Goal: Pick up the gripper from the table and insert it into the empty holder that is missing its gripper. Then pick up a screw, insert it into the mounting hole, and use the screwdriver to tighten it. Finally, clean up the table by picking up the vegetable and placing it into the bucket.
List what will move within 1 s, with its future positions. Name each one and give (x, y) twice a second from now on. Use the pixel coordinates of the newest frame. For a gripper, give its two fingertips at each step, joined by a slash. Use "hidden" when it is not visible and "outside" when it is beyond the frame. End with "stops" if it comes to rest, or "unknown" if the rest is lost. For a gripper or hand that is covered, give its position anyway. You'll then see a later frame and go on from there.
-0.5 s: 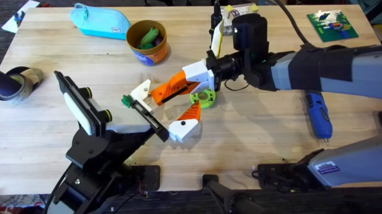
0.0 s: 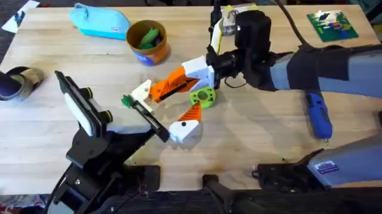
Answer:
right gripper: (158, 97)/(161, 100) (159, 98)/(162, 101) (150, 99)/(153, 102)

